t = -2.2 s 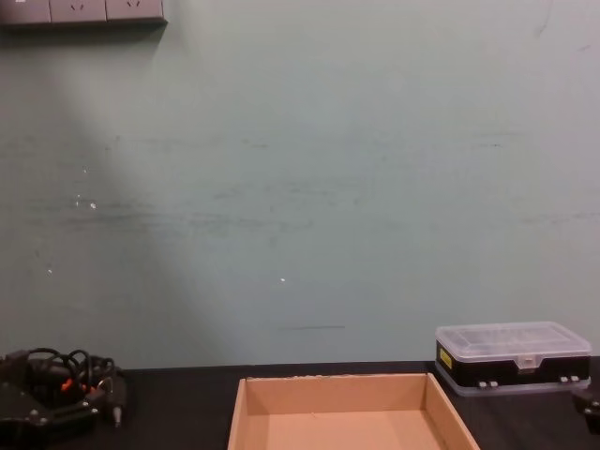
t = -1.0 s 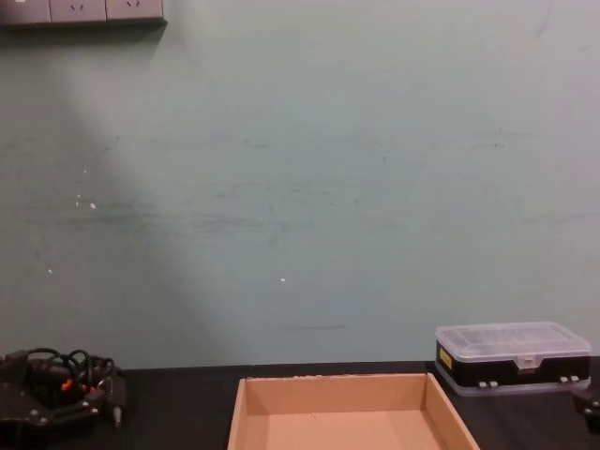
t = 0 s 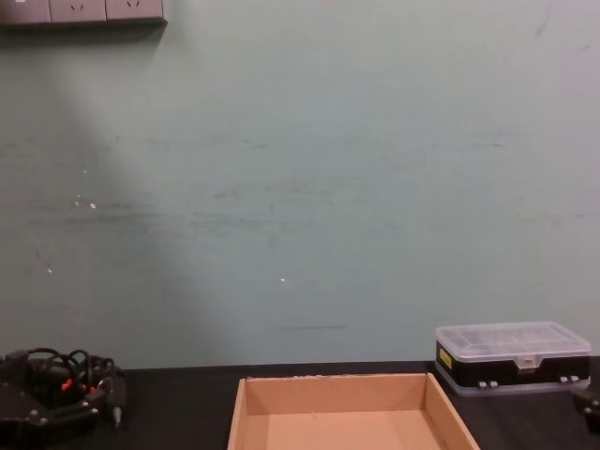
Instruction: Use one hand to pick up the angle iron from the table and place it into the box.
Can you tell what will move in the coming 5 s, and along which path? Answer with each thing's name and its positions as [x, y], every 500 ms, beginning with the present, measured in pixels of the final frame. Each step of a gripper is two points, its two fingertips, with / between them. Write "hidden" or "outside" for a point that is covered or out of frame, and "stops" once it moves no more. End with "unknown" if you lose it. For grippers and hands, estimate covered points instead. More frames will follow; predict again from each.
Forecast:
robot's right gripper: [580, 401]/outside [557, 313]/outside [520, 282]/[569, 235] [474, 332]/[509, 277] [454, 397]/[478, 331] outside/[504, 427] outside outside outside outside outside

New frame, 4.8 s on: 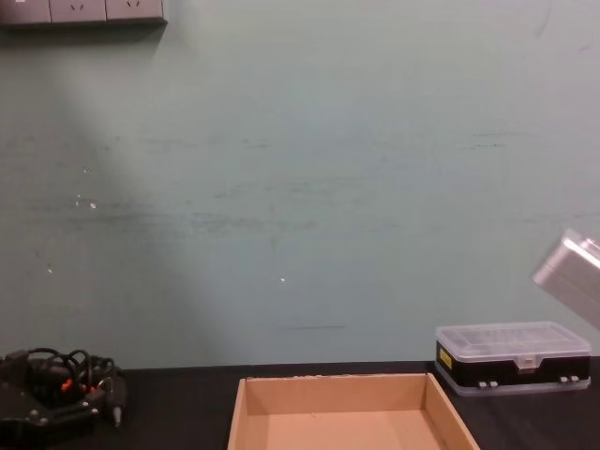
silver angle bracket: hidden hidden hidden hidden hidden hidden [403, 368] [378, 342] [377, 377] [384, 398] [388, 436]
robot's right gripper: outside outside outside outside outside outside [403, 363]/[407, 357] [378, 337]/[383, 332] [372, 372]/[377, 366] [376, 401]/[380, 395] [378, 416]/[389, 403]

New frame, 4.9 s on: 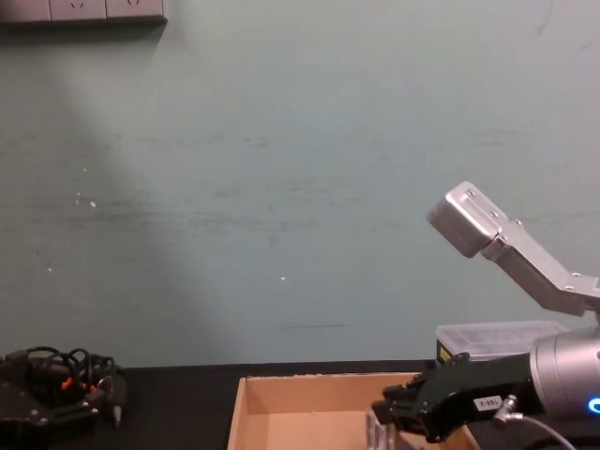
robot's right gripper: [380, 412]/[387, 402] [368, 422]/[392, 390] [358, 419]/[397, 370] [355, 332]/[395, 286] [396, 325]/[428, 272] outside/[451, 376] outside outside outside outside outside

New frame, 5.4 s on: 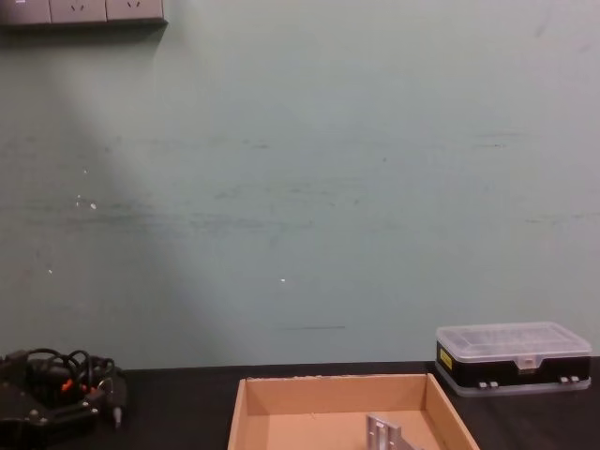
silver angle bracket: hidden hidden hidden hidden hidden [394, 420] [370, 414] [377, 425] [394, 433] hidden hidden
robot's right gripper: outside outside outside outside outside [363, 429]/[374, 393] [334, 415]/[347, 382] [351, 435]/[364, 404] [369, 446]/[381, 414] outside/[391, 411] outside/[396, 398]

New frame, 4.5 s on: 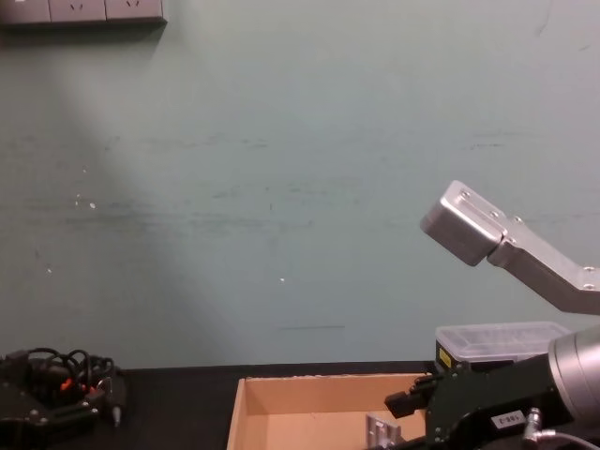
robot's right gripper: outside/[391, 411] outside/[396, 398] [365, 401]/[399, 342] [343, 293]/[388, 247] [309, 332]/[360, 281] outside/[361, 400] outside outside outside outside outside

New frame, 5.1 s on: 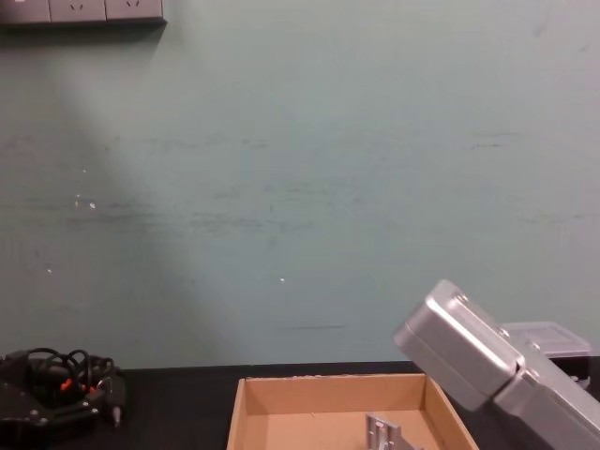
silver angle bracket: hidden hidden hidden [312, 394] [314, 407] [316, 421] [313, 438] [312, 444] stops
robot's right gripper: outside outside outside [282, 372]/[306, 347] [288, 389]/[311, 365] [292, 417]/[315, 393] [279, 431]/[318, 391] [284, 387]/[339, 344] [386, 315]/[447, 281] [461, 348]/[526, 313] [455, 345]/[519, 310]

